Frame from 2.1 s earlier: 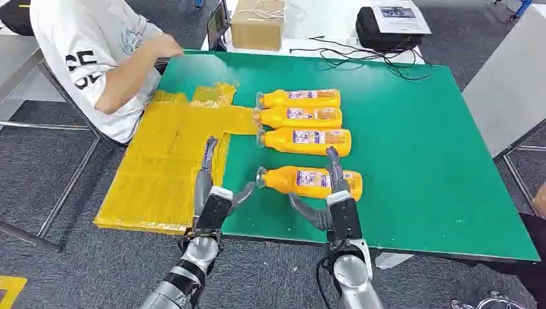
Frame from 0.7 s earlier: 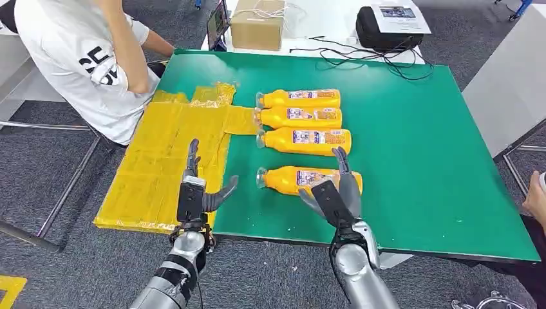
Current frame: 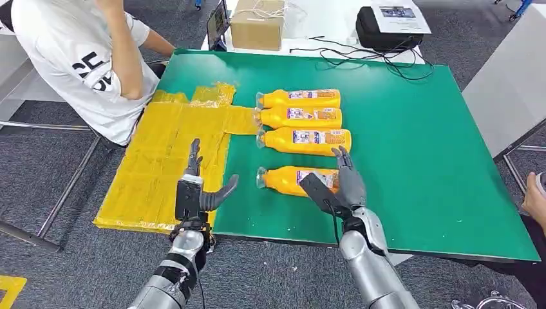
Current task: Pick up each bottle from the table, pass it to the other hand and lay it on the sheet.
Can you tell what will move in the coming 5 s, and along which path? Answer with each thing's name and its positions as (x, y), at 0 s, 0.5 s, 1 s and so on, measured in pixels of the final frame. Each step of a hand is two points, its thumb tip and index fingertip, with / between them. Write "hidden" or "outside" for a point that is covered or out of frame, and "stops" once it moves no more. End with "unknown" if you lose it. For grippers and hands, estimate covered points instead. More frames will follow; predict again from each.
orange detergent bottle: (311, 182) (311, 182) (310, 180) (308, 176) (306, 172) (291, 164) (272, 154) (254, 144) (240, 149) (227, 157) (213, 151)
left robot hand: (236, 176)/(197, 140) (237, 176)/(198, 140) (237, 175)/(198, 140) (237, 174)/(200, 139) (236, 172)/(201, 138) (240, 171)/(207, 137) (246, 170)/(215, 135) (251, 169)/(223, 134) (250, 169)/(225, 138) (247, 168)/(226, 144) (235, 162)/(208, 138)
right robot hand: (305, 189)/(334, 149) (308, 191)/(332, 152) (310, 192)/(330, 155) (314, 191)/(328, 157) (317, 189)/(325, 159) (304, 184)/(313, 154) (285, 178)/(297, 147) (267, 172)/(282, 141) (251, 183)/(266, 145) (236, 199)/(251, 153) (241, 194)/(264, 146)
human hand on the left: outside outside (141, 54)/(149, 61) (139, 54)/(147, 61) (137, 54)/(145, 60) (139, 52)/(148, 58) (143, 50)/(151, 55) (146, 47)/(155, 53) stops

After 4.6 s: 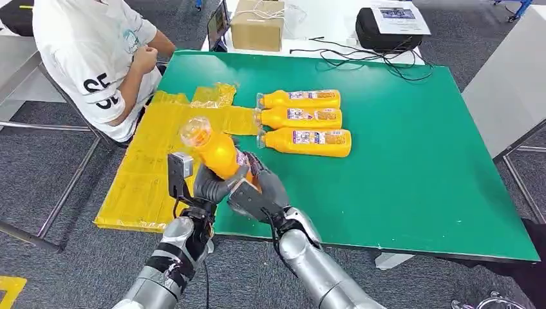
orange detergent bottle: (224, 159) (211, 149) (195, 141) (174, 161) (162, 172) stops
orange detergent bottle: (306, 142) (306, 142) (306, 142) (306, 142) (307, 143) (316, 174) (320, 194) stops
left robot hand: (247, 168)/(226, 145) (232, 160)/(203, 137) (210, 156)/(183, 129) (182, 178)/(181, 146) (175, 187)/(178, 160) (173, 184)/(181, 157) (168, 183)/(176, 153) (160, 184)/(164, 151) (145, 191)/(134, 143) (158, 184)/(135, 136) (178, 174)/(152, 129)
right robot hand: (233, 202)/(247, 154) (243, 191)/(268, 144) (262, 176)/(296, 131) (286, 157)/(322, 116) (287, 153)/(323, 112) (283, 153)/(316, 110) (282, 154)/(312, 110) (284, 153)/(314, 110) (289, 158)/(319, 116) (285, 173)/(311, 131) (279, 191)/(299, 148)
human hand on the left: (147, 47)/(156, 51) (149, 50)/(158, 55) (149, 52)/(157, 57) (192, 77)/(203, 74) (256, 127)/(271, 118) (280, 177)/(298, 170) (260, 162)/(277, 157) (225, 107)/(236, 100) (145, 76)/(154, 79) (134, 86)/(142, 94) (136, 134)/(141, 145)
human hand on the right: outside outside (536, 199)/(531, 213) (511, 207)/(503, 213) (499, 207)/(488, 210) (499, 207)/(486, 207) (512, 217)/(503, 225) (533, 230)/(528, 254) (541, 247)/(535, 265) outside outside

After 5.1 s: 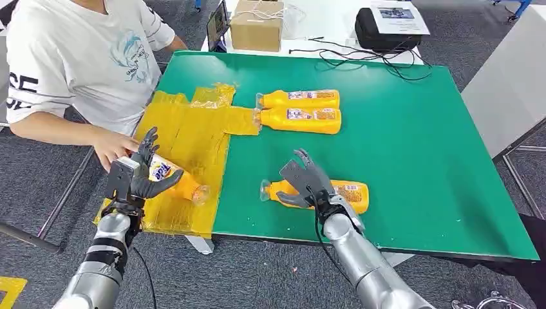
orange detergent bottle: (163, 173) (175, 139) (188, 104) (193, 90) stops
orange detergent bottle: (317, 195) (322, 192) (328, 190) (330, 189) (330, 189) (332, 187) (334, 185) (325, 180) (289, 159) (271, 146) (247, 143)
orange detergent bottle: (299, 120) (299, 120) (299, 120) (299, 120) (299, 120) (299, 120) (299, 120) (299, 120) (299, 120) (299, 120) (300, 155)
left robot hand: (182, 172)/(156, 128) (183, 168)/(156, 124) (185, 164)/(157, 121) (184, 162)/(155, 119) (181, 161)/(152, 119) (179, 162)/(150, 120) (180, 163)/(153, 121) (188, 163)/(162, 121) (212, 165)/(189, 123) (225, 167)/(205, 125) (234, 171)/(215, 129)
right robot hand: (278, 195)/(297, 151) (290, 198)/(305, 154) (301, 201)/(313, 157) (310, 204)/(320, 159) (324, 207)/(330, 162) (337, 208)/(339, 165) (340, 206)/(341, 167) (329, 200)/(332, 167) (290, 183)/(300, 149) (270, 171)/(284, 136) (251, 174)/(261, 131)
human hand on the left: (136, 145)/(141, 156) (141, 99)/(147, 109) (145, 53)/(154, 61) (150, 46)/(159, 52) outside outside outside (151, 90)/(156, 96) (147, 55)/(154, 62) (215, 81)/(231, 83) (259, 151)/(278, 150)

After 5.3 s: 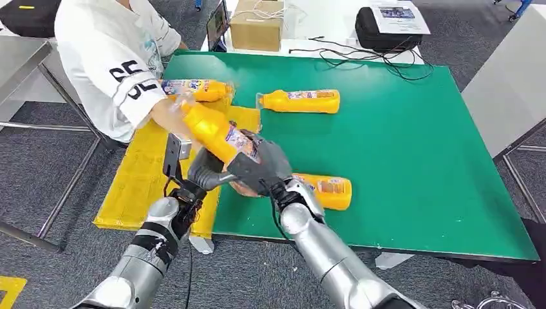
orange detergent bottle: (226, 143) (215, 149) (212, 162) (211, 167) (210, 165) (200, 160) (171, 143) (166, 145) (168, 165) (170, 169) (172, 168)
orange detergent bottle: (300, 190) (312, 195) stops
left robot hand: (238, 175)/(220, 134) (230, 177)/(230, 128) (225, 176)/(222, 132) (221, 176)/(216, 135) (219, 173)/(214, 143) (211, 164)/(204, 134) (188, 151)/(175, 120) (178, 162)/(179, 132) (184, 187)/(200, 164) (178, 192)/(200, 171) (179, 189)/(203, 167)
right robot hand: (236, 180)/(243, 131) (224, 185)/(230, 138) (218, 195)/(226, 154) (219, 198)/(227, 159) (219, 197)/(228, 154) (231, 189)/(249, 135) (259, 163)/(290, 116) (269, 159)/(300, 112) (271, 159)/(301, 111) (267, 160)/(295, 111) (265, 155)/(295, 106)
human hand on the left: (254, 190)/(271, 188) outside (141, 65)/(150, 73) (141, 108)/(144, 115) outside outside outside outside outside outside outside

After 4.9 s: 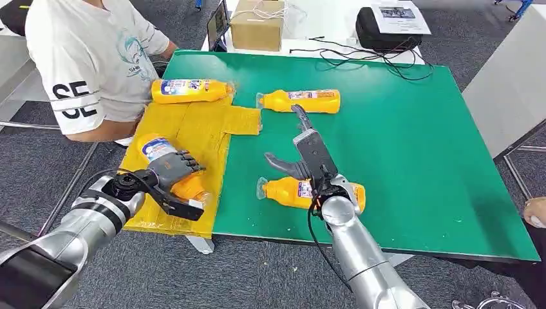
orange detergent bottle: (171, 168) (173, 168) (175, 168) (176, 169) (177, 170) (178, 165) (191, 140) (185, 111) stops
orange detergent bottle: (313, 195) (313, 195) (313, 195) (313, 195) (313, 195) (314, 194) (318, 190) (318, 187) (319, 183) (319, 181) (281, 152)
left robot hand: (178, 190)/(203, 168) (181, 188)/(205, 164) (185, 186)/(207, 160) (179, 182)/(182, 146) (171, 177)/(151, 128) (189, 179)/(169, 129) (198, 180)/(176, 131) (197, 181)/(179, 135) (196, 183)/(178, 137) (194, 183)/(176, 137) (210, 168)/(192, 131)
right robot hand: (265, 154)/(295, 106) (266, 157)/(295, 109) (266, 159)/(294, 112) (271, 174)/(297, 129) (277, 193)/(301, 149) (287, 207)/(303, 160) (304, 205)/(320, 160) (312, 206)/(322, 162) (318, 202)/(323, 164) (322, 199)/(325, 167) (279, 173)/(291, 140)
human hand on the left: outside outside (136, 125)/(138, 133) (136, 122)/(139, 130) (136, 118)/(141, 126) (131, 78)/(144, 80) (162, 131)/(177, 125) (162, 101)/(170, 115) outside outside outside

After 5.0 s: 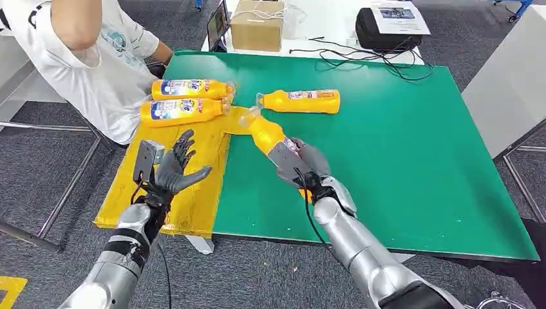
orange detergent bottle: (281, 152) (263, 139) (246, 149) (230, 159) (227, 160) (228, 160) (218, 156) (180, 141) (175, 141) (172, 145) (174, 157)
left robot hand: (210, 168)/(192, 131) (220, 166)/(210, 131) (222, 161)/(213, 123) (223, 156)/(216, 114) (224, 151)/(217, 118) (224, 146)/(217, 125) (212, 137)/(206, 123) (193, 131)/(177, 114) (193, 149)/(195, 129) (193, 168)/(209, 145) (193, 184)/(211, 162)
right robot hand: (279, 173)/(291, 140) (258, 162)/(272, 126) (245, 173)/(257, 136) (231, 183)/(242, 146) (228, 183)/(240, 146) (228, 181)/(241, 143) (235, 168)/(263, 116) (258, 158)/(290, 112) (259, 158)/(291, 111) (260, 158)/(291, 110) (259, 156)/(290, 107)
human hand on the left: outside outside outside outside outside (145, 37)/(154, 33) (145, 96)/(149, 102) outside outside outside (188, 47)/(196, 34)

